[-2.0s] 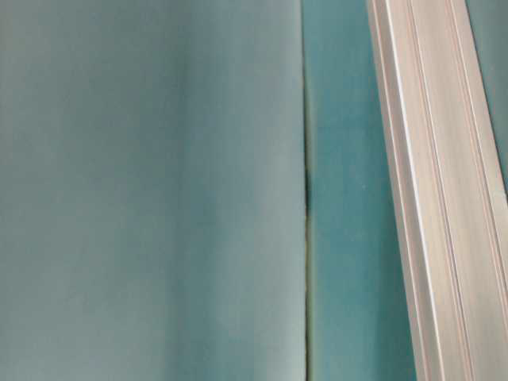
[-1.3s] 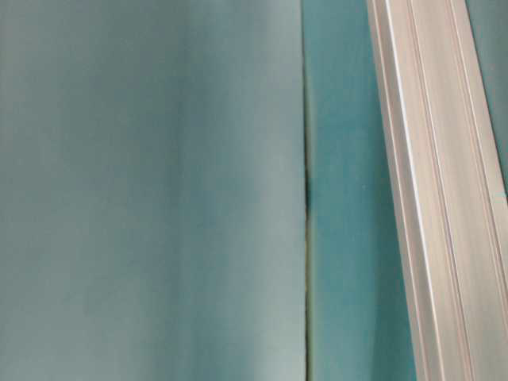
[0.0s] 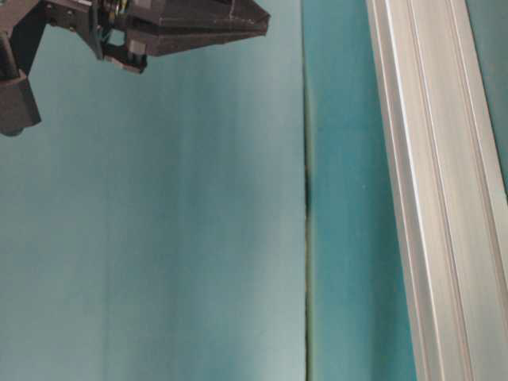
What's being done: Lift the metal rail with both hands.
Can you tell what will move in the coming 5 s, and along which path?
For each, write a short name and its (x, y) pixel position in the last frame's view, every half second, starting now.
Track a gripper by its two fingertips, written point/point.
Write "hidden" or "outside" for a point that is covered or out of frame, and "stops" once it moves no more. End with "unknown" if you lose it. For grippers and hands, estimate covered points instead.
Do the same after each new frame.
silver metal rail: (449, 193) (449, 193) (449, 193) (449, 193) (449, 193) (449, 193) (449, 193) (449, 193) (376, 203) (177, 210) hidden
right gripper: (267, 29)/(269, 17) (268, 53)/(298, 0) (312, 46)/(349, 0) (361, 41)/(399, 0) (391, 43)/(425, 0) (421, 44)/(451, 0) (423, 30)/(453, 0) (425, 24)/(454, 0) (364, 32)/(393, 2) (190, 23)/(217, 1) outside

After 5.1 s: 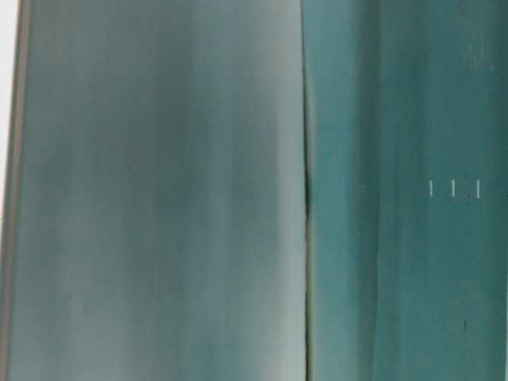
silver metal rail: hidden hidden hidden hidden hidden (111, 193) (270, 195) (382, 201) (409, 198) (435, 196) (450, 194)
right gripper: outside outside outside outside outside outside outside (369, 0)/(385, 0) (394, 0)/(410, 0) (418, 0)/(436, 0) (433, 0)/(451, 0)

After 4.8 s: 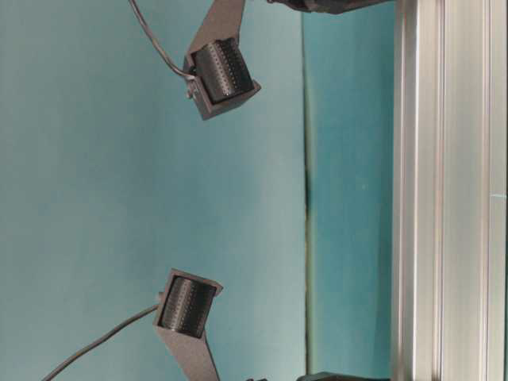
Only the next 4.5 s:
right gripper: (433, 0)/(451, 0) (434, 0)/(452, 0) (434, 0)/(454, 0) (428, 0)/(455, 0) (375, 5)/(395, 0) (217, 22)/(223, 0) (103, 13)/(111, 0) outside outside outside
left gripper: (413, 379)/(437, 379) (413, 379)/(437, 379) (410, 379)/(442, 379) (397, 373)/(460, 379) (398, 379)/(444, 379) outside outside outside outside outside

